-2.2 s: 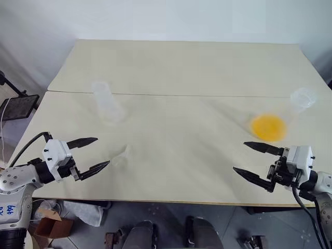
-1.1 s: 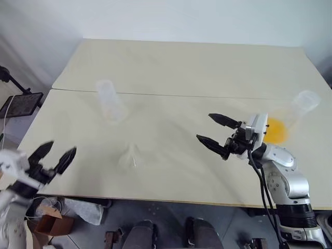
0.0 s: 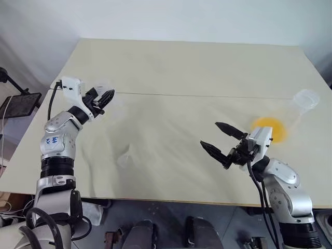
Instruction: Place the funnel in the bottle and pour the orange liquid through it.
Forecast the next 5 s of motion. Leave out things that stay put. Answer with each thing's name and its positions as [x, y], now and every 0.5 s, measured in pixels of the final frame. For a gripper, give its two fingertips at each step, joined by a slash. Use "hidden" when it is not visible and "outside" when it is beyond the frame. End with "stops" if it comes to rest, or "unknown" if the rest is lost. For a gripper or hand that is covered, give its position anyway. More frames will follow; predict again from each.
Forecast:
translucent conical flask: [110, 102] [160, 108] [192, 126] stops
small clear funnel: [126, 156] [128, 155] hidden [125, 155] [127, 154] [127, 154] [125, 155] [124, 155] [123, 140] [142, 112] [173, 101]
left gripper: [97, 88]/[114, 90] [157, 91]/[168, 101] [195, 106]/[201, 125] [165, 110]/[171, 131] [94, 145]/[107, 160] [74, 156]/[91, 168] [105, 144]/[120, 157] [112, 144]/[122, 155] [116, 133]/[119, 140] [136, 109]/[139, 113] [172, 100]/[174, 103]
right gripper: [200, 141]/[215, 123] [226, 155]/[247, 138] [244, 165]/[268, 147] [229, 162]/[248, 140] [206, 169]/[214, 140] [195, 171]/[197, 141] [198, 169]/[202, 141] [201, 168]/[207, 140] [206, 172]/[214, 145] [213, 179]/[224, 152] [212, 180]/[227, 155]

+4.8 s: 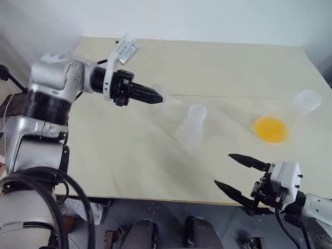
small clear funnel: [164, 98] [180, 102] [188, 103] [193, 105] [198, 107] stops
large clear carafe: [287, 117] [289, 118] [289, 118] [289, 118] [289, 118] [289, 118] [289, 118] [288, 117] [287, 117] [287, 117] [278, 114]
left gripper: [161, 96]/[163, 101] [180, 101]/[182, 104] [189, 102]/[191, 105] [194, 103]/[195, 106] [198, 104]/[200, 107] [190, 90]/[194, 103] [155, 109]/[159, 130] [146, 123]/[153, 144] [147, 124]/[155, 147] stops
right gripper: [214, 180]/[228, 155] [212, 173]/[229, 148] [213, 161]/[234, 138] [215, 156]/[238, 134] [218, 151]/[241, 130] [221, 150]/[246, 131] [270, 163]/[303, 153] [293, 151]/[327, 148] [289, 121]/[320, 120] [281, 103]/[307, 108] [278, 97]/[302, 100]

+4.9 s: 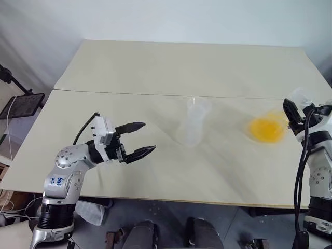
large clear carafe: [283, 116] [257, 105] [254, 93] [251, 81] [244, 80] [242, 78] [240, 77] [243, 74] [244, 71] [244, 68] [244, 68]
left gripper: [146, 123]/[156, 147] [145, 121]/[155, 144] [146, 121]/[156, 144] [147, 121]/[157, 144] [148, 121]/[158, 144] [148, 121]/[159, 143] [148, 120]/[159, 143] [148, 119]/[159, 142] stops
right gripper: [285, 99]/[308, 103] [251, 91]/[278, 87] [236, 92]/[256, 78] [220, 92]/[234, 70] [214, 101]/[222, 77] [212, 102]/[216, 78] [211, 104]/[214, 82] [213, 102]/[215, 80] [212, 100]/[215, 78] stops

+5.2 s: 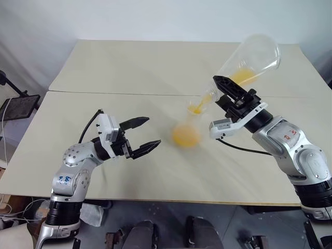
large clear carafe: [244, 67] [244, 67] [244, 67] [244, 66] [244, 65] [243, 64] [243, 65] [263, 71] [295, 86] [288, 109] [285, 111]
left gripper: [150, 118]/[161, 141] [150, 118]/[161, 140] [150, 118]/[162, 140] [151, 118]/[162, 140] [151, 118]/[163, 141] [151, 119]/[163, 141] [150, 120]/[161, 143] [151, 119]/[161, 142] [152, 118]/[161, 141] [151, 119]/[160, 142] [144, 124]/[152, 148]
right gripper: [212, 99]/[213, 77] [212, 99]/[213, 77] [212, 99]/[213, 77] [212, 99]/[213, 77] [212, 98]/[212, 77] [211, 98]/[211, 76] [211, 96]/[214, 73] [236, 80]/[253, 61] [295, 67]/[319, 73] [287, 97]/[310, 100] [275, 128]/[295, 119]

